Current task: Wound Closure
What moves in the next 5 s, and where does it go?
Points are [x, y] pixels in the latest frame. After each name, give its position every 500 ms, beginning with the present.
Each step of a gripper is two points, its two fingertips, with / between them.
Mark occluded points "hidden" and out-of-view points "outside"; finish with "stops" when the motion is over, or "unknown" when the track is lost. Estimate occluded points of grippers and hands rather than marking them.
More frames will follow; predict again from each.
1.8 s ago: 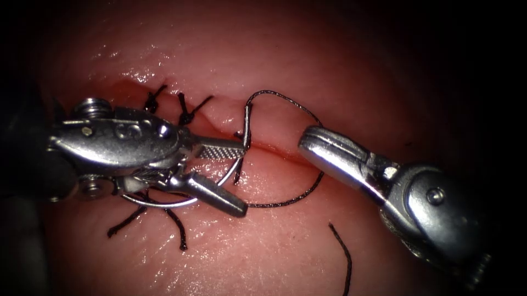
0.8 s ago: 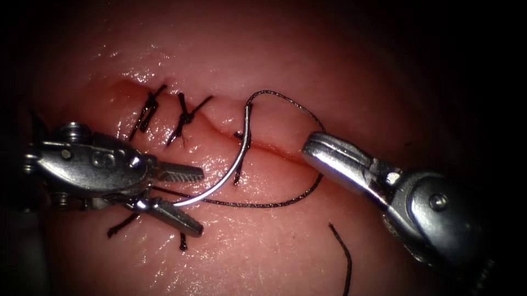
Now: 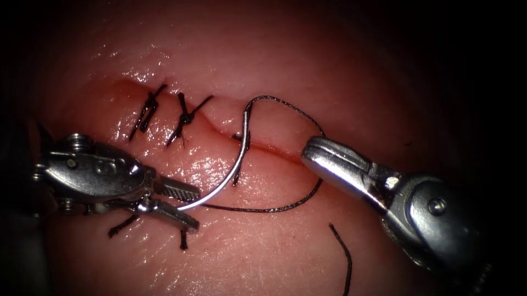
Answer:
curved suture needle: [205, 178] [216, 163] [229, 136] [237, 123] [243, 127] [249, 132] [254, 135] [257, 135] [259, 132] [257, 127] [248, 144]
black suture thread: [259, 178] [267, 170] [263, 152] [260, 139] [262, 139] [264, 138] [266, 140] [267, 140] [267, 138] [266, 134] [267, 142]
left gripper: [199, 194]/[198, 226] [198, 183]/[199, 200] [213, 155]/[217, 172] [223, 144]/[231, 161] [224, 146]/[233, 164] [224, 148]/[234, 167] [224, 151]/[235, 171] [225, 152]/[237, 173] [226, 149]/[239, 171] [224, 145]/[236, 167] [194, 116]/[239, 208]
right gripper: [302, 155]/[310, 141] [305, 156]/[311, 142] [307, 132]/[316, 120] [272, 160]/[322, 108] [250, 142]/[308, 106] [228, 124]/[294, 104] [223, 113]/[290, 101] [227, 107]/[282, 99] [236, 102]/[269, 99] [236, 97]/[267, 94] [251, 106]/[275, 104]

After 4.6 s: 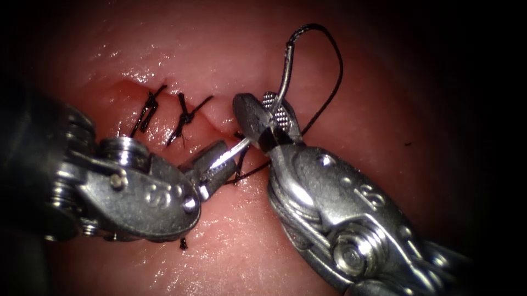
curved suture needle: [257, 126] [245, 149] [263, 154] [278, 165] [310, 161] [337, 171] [353, 172] [358, 173] [362, 175] [357, 186] [359, 185]
black suture thread: [266, 133] [268, 144] [272, 146] [272, 145] [258, 129] [260, 122] [266, 118] [267, 120] [265, 123] [262, 124] [260, 122]
left gripper: [224, 144]/[236, 166] [186, 109]/[240, 219] [191, 99]/[237, 249] [198, 114]/[224, 250] [209, 139]/[223, 246] [231, 147]/[237, 223] [234, 133]/[237, 219] [262, 164]/[263, 195] [282, 177]/[284, 190] [281, 165]/[282, 177] [276, 178]/[277, 188]
right gripper: [236, 96]/[267, 93] [255, 109]/[277, 107] [288, 105]/[308, 101] [296, 110]/[315, 100] [314, 108]/[326, 90] [329, 119]/[336, 97] [343, 120]/[348, 98] [345, 124]/[349, 102] [348, 129]/[350, 108] [338, 132]/[339, 109] [340, 130]/[343, 105]

